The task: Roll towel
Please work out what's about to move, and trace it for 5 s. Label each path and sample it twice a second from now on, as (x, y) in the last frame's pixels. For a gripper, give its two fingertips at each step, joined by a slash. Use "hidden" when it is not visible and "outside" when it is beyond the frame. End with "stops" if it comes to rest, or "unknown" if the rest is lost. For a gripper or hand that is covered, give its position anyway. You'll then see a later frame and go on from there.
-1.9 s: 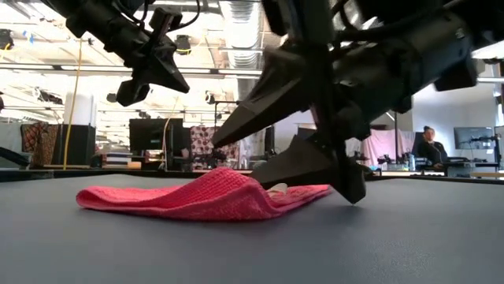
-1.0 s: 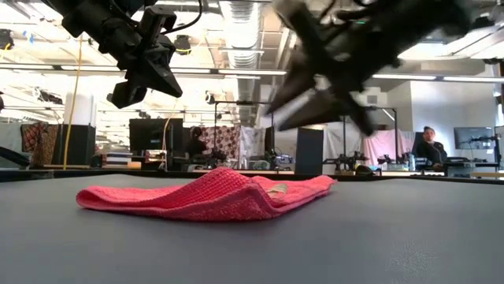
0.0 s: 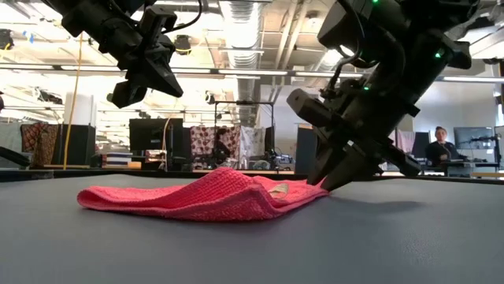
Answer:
pink towel: (209, 197) (222, 195) (226, 194) (225, 194) (227, 193) (223, 194) stops
left gripper: (179, 97)/(183, 93) (179, 97)/(183, 93) (179, 97)/(183, 93) (179, 97)/(183, 93) (178, 97)/(182, 93) (178, 97)/(182, 93) (177, 98)/(181, 94) (173, 79)/(178, 74) outside outside (13, 140)/(21, 138)
right gripper: (310, 184)/(324, 190) (302, 182)/(316, 189) (285, 177)/(295, 182) (283, 177)/(295, 183) (278, 176)/(291, 182) (254, 178)/(267, 183) (241, 180)/(252, 185) (259, 133)/(270, 139) (330, 90)/(336, 95) (328, 134)/(334, 140) (278, 131)/(289, 142)

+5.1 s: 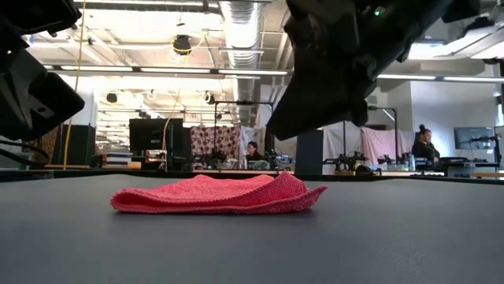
left gripper: (13, 140)/(21, 138) (22, 140)/(30, 138) (31, 140)/(39, 137) (31, 140)/(38, 138) (31, 140)/(38, 138) (27, 150)/(34, 148) (17, 174)/(26, 174) (25, 184)/(42, 181) (43, 185)/(73, 177) (62, 185)/(104, 172) (65, 202)/(106, 183)
right gripper: (267, 128)/(279, 140) (269, 149)/(278, 159) (270, 170)/(276, 177) (282, 177)/(291, 184) (294, 184)/(305, 191) (299, 192)/(312, 198) (293, 200)/(309, 207) (291, 204)/(307, 211) stops

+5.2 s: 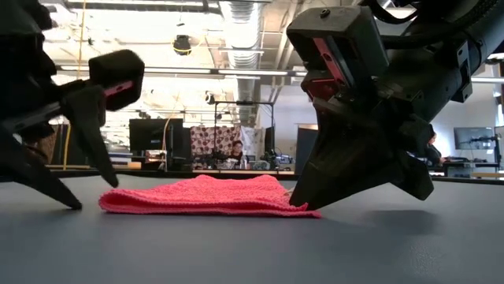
left gripper: (80, 208)/(116, 186) (108, 211)/(142, 185) (124, 210)/(134, 196) (124, 209)/(132, 196) (125, 209)/(132, 196) stops
right gripper: (291, 204)/(307, 211) (285, 203)/(300, 211) (285, 203)/(300, 211) (283, 203)/(299, 211) (276, 151)/(296, 172) (300, 170)/(317, 187) (324, 188)/(339, 201) (303, 183)/(318, 198) (295, 190)/(309, 204) (293, 198)/(306, 211) (295, 196)/(308, 212)

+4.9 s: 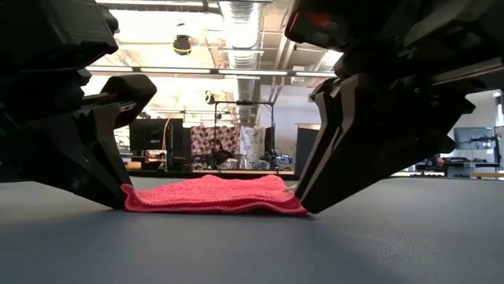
left gripper: (129, 209)/(135, 196) (129, 209)/(135, 196) (129, 209)/(135, 196) (129, 209)/(135, 196) (130, 209)/(136, 196) (131, 209)/(136, 196) (111, 197)/(118, 181) (83, 203)/(96, 194) (84, 203)/(98, 196) (88, 201)/(103, 195) (82, 199)/(97, 192)
right gripper: (297, 196)/(311, 213) (285, 193)/(295, 206) (287, 197)/(297, 210) (292, 202)/(303, 216) (297, 207)/(306, 216) (298, 207)/(306, 214) (298, 206)/(306, 214) (311, 210)/(319, 218) (316, 211)/(325, 219) (316, 205)/(324, 212) (314, 194)/(319, 201)

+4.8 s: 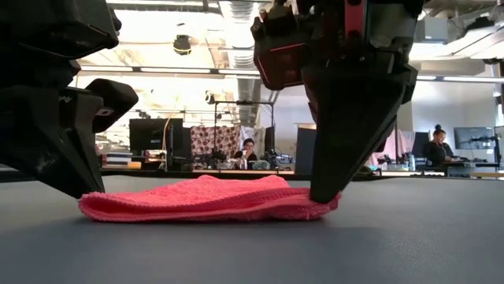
pink towel: (213, 200) (211, 200) (207, 200) (204, 200) (201, 200) (200, 200) (201, 200) (198, 200) (199, 200) (201, 199) (203, 198)
left gripper: (88, 201)/(103, 196) (73, 195)/(87, 188) (67, 186)/(110, 171) (50, 192)/(104, 175) (57, 209)/(100, 194) (68, 206)/(102, 195) (83, 202)/(113, 190) (64, 204)/(101, 193) (76, 204)/(97, 194) (75, 204)/(99, 191) (56, 203)/(110, 181)
right gripper: (315, 196)/(320, 202) (313, 192)/(317, 200) (309, 191)/(308, 198) (306, 189)/(303, 197) (301, 187)/(297, 194) (299, 185)/(295, 192) (298, 185)/(295, 192) (295, 185)/(291, 192) (297, 186)/(293, 193) stops

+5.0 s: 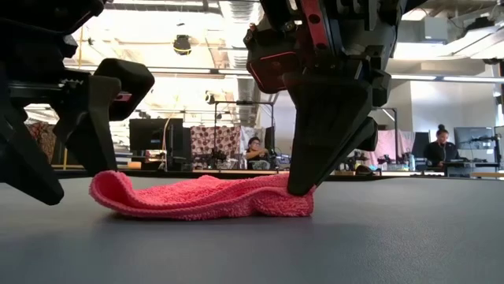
pink towel: (203, 198) (202, 199) (202, 198) (206, 198) (204, 201) (196, 199) (190, 201) (190, 202) (193, 201) (189, 200) (186, 200)
left gripper: (56, 203)/(110, 181) (67, 198)/(121, 181) (97, 217)/(124, 202) (102, 217)/(117, 199) (88, 220)/(105, 201) (60, 221)/(83, 201) (62, 221)/(85, 201) (72, 220)/(92, 200) (80, 206)/(99, 188) (74, 200)/(93, 183) (73, 200)/(92, 182)
right gripper: (300, 188)/(296, 196) (300, 188)/(296, 196) (301, 188)/(297, 196) (310, 190)/(306, 198) (327, 181)/(320, 188) (328, 165)/(318, 170) (312, 173)/(302, 179) (307, 183)/(299, 189) (310, 196)/(301, 202) (307, 202)/(298, 209) (304, 202)/(296, 208)

